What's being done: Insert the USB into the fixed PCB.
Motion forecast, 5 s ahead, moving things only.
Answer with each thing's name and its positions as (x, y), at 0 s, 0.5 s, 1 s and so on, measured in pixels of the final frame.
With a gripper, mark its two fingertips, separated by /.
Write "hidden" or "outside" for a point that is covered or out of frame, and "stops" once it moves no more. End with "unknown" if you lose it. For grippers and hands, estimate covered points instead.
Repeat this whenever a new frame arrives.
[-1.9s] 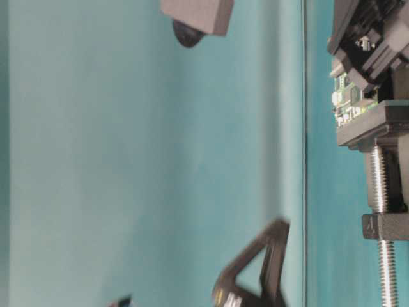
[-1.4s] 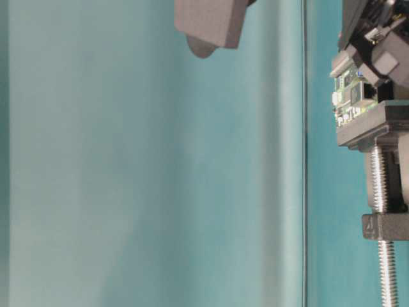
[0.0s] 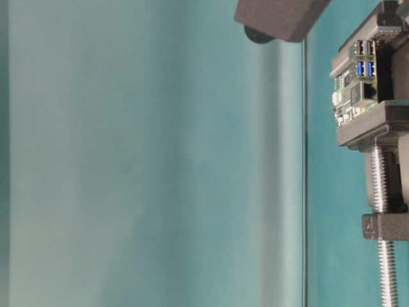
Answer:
black USB cable plug: hidden hidden hidden hidden hidden hidden (402, 20) (390, 22) (381, 43) (377, 43) (376, 42)
right gripper: outside outside outside outside outside outside (405, 23)/(400, 12) (392, 27)/(387, 16) (380, 49)/(377, 37) (377, 50)/(374, 38) (375, 49)/(372, 36)

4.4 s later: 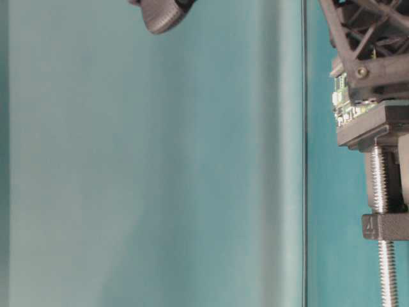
black USB cable plug: (378, 44) (376, 42) (373, 42) (371, 42) (369, 41) (369, 41) (369, 40) (366, 40) stops
right gripper: (377, 50)/(374, 38) (376, 49)/(372, 37) (372, 48)/(369, 36) (370, 48)/(367, 36) (369, 47)/(366, 35) (368, 47)/(365, 35) (369, 46)/(366, 34) (366, 46)/(362, 34) stops

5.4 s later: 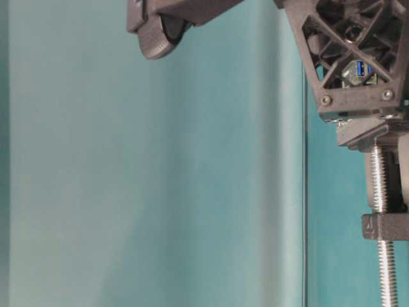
right gripper: (364, 49)/(361, 36) (363, 50)/(360, 37) (364, 50)/(361, 37) (364, 50)/(361, 37) (365, 62)/(360, 27) (365, 58)/(359, 16) (361, 24)/(353, 1) outside outside outside outside

